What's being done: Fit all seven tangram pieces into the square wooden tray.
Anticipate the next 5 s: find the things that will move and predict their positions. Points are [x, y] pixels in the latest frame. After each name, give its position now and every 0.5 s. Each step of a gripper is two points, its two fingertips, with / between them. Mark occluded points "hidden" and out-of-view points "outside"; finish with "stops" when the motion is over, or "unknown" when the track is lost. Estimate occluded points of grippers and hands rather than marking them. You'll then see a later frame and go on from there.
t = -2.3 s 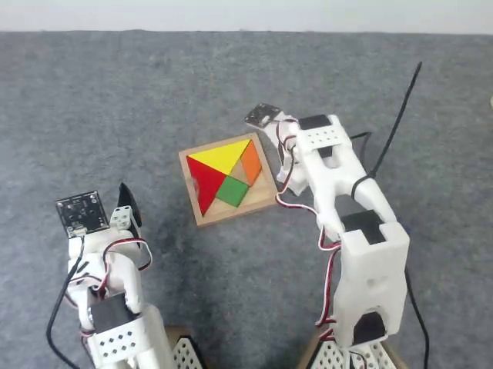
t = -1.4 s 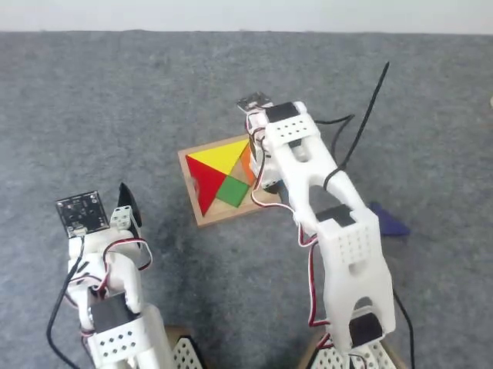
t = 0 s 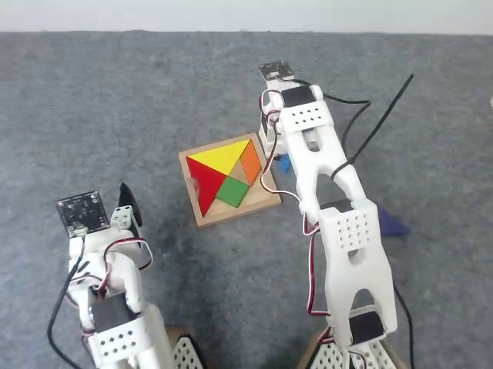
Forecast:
small blue triangle: [287, 162] [279, 163] [271, 164] [244, 175] [212, 189] [197, 195] [205, 191] [209, 191] [211, 195] [222, 191] [223, 194]
left gripper: [94, 219]/[122, 183] [94, 219]/[122, 183] [94, 219]/[122, 183] [83, 229]/[109, 199] [70, 242]/[92, 219] [62, 249]/[82, 230] stops
right gripper: [280, 159]/[293, 156] [272, 160]/[285, 156] [264, 161]/[277, 157] [238, 171]/[251, 168] [207, 184]/[220, 182] [192, 189]/[205, 191] [200, 183]/[213, 190] [201, 181]/[214, 187] [193, 176]/[210, 178] [196, 180]/[211, 181] [217, 171]/[228, 172]

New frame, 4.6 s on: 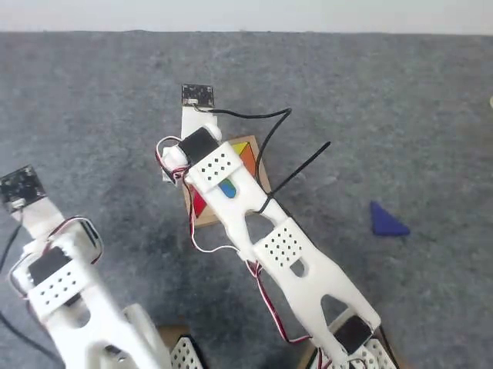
small blue triangle: [225, 191] [223, 194] [221, 195] [221, 195] [220, 196] [219, 201] stops
left gripper: [64, 246]/[85, 228] [64, 246]/[85, 228] [64, 246]/[85, 228] [64, 246]/[85, 228] [64, 246]/[85, 228] [64, 246]/[85, 228] [68, 240]/[92, 224] [87, 216]/[125, 209] [178, 199]/[224, 211] [185, 202]/[227, 218] [181, 203]/[220, 219]
right gripper: [197, 181]/[211, 182] [217, 172]/[227, 174] [215, 178]/[225, 180] [215, 181]/[225, 181] [216, 184]/[225, 184] [214, 189]/[223, 189] [226, 177]/[235, 176] [288, 128]/[298, 126] [377, 198]/[387, 196] [377, 214]/[387, 212] [377, 215]/[387, 214]

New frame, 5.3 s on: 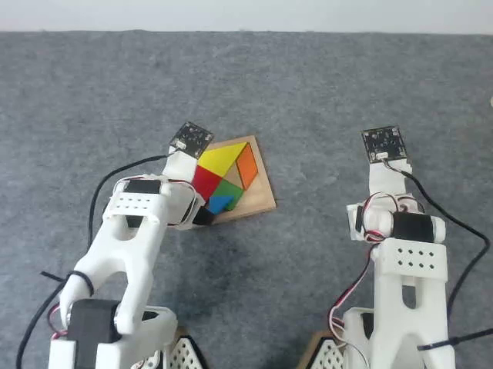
left gripper: [177, 204]/[215, 219] [183, 201]/[220, 217] [174, 198]/[211, 212] [178, 191]/[217, 202] [176, 186]/[217, 196] [164, 178]/[211, 183] [165, 195]/[212, 199] stops
right gripper: [377, 215]/[387, 214] [374, 215]/[385, 214] [374, 215]/[384, 214] [374, 215]/[384, 214] [379, 213]/[392, 211] [391, 208]/[411, 204] [385, 229]/[410, 211] [370, 230]/[395, 210] [378, 233]/[398, 211] [380, 233]/[396, 214] [380, 232]/[393, 216]

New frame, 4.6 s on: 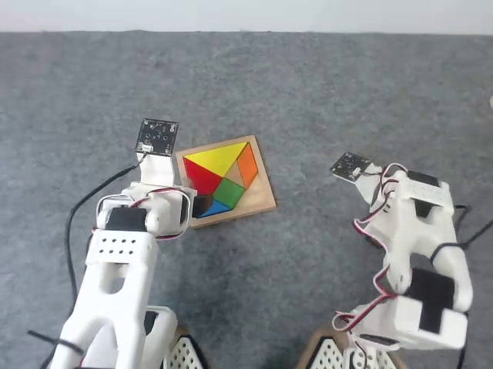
purple triangle: hidden hidden [344, 214] hidden hidden [321, 217] [311, 220] hidden hidden hidden hidden
left gripper: [166, 197]/[213, 201] [166, 197]/[213, 201] [166, 197]/[213, 201] [166, 197]/[213, 201] [166, 197]/[213, 201] [166, 197]/[213, 201] [166, 197]/[213, 201] [150, 195]/[198, 196] [116, 199]/[163, 195] [62, 220]/[107, 212] [62, 220]/[108, 213]
right gripper: [381, 234]/[396, 215] [380, 231]/[393, 216] [350, 225]/[362, 209] [332, 219]/[347, 207] [314, 212]/[333, 205] [310, 213]/[330, 208] [303, 214]/[322, 209] [280, 205]/[296, 195] [252, 193]/[260, 177] [242, 200]/[237, 183] [240, 197]/[235, 180]

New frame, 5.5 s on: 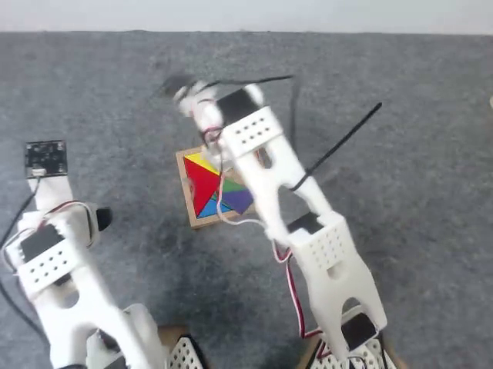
purple triangle: [238, 199] [238, 199] [238, 199] hidden [242, 198] [247, 196] hidden hidden hidden [253, 191] [252, 193]
left gripper: [65, 219]/[112, 212] [76, 223]/[123, 220] [69, 226]/[114, 219] [65, 224]/[109, 216] stops
right gripper: [230, 168]/[242, 154] [257, 155]/[268, 148] [251, 204]/[259, 198] [243, 221]/[250, 215] [252, 210]/[259, 204] [257, 203]/[264, 198] [243, 201]/[250, 195] [245, 204]/[252, 198] [251, 191]/[258, 186] [254, 183]/[262, 179] [252, 193]/[260, 188]

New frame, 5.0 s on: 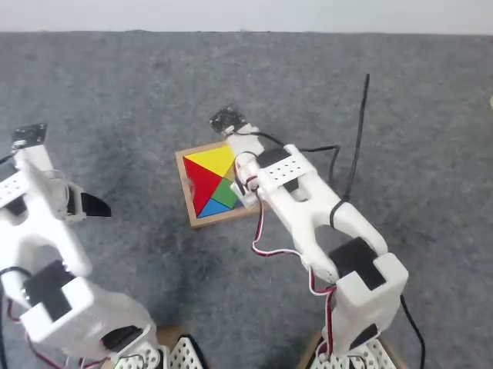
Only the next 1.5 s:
left gripper: [68, 223]/[112, 214] [74, 219]/[116, 212] [99, 204]/[132, 204] [115, 220]/[131, 220]
right gripper: [252, 193]/[260, 188] [261, 191]/[269, 187] [309, 211]/[317, 206] [336, 230]/[345, 227]

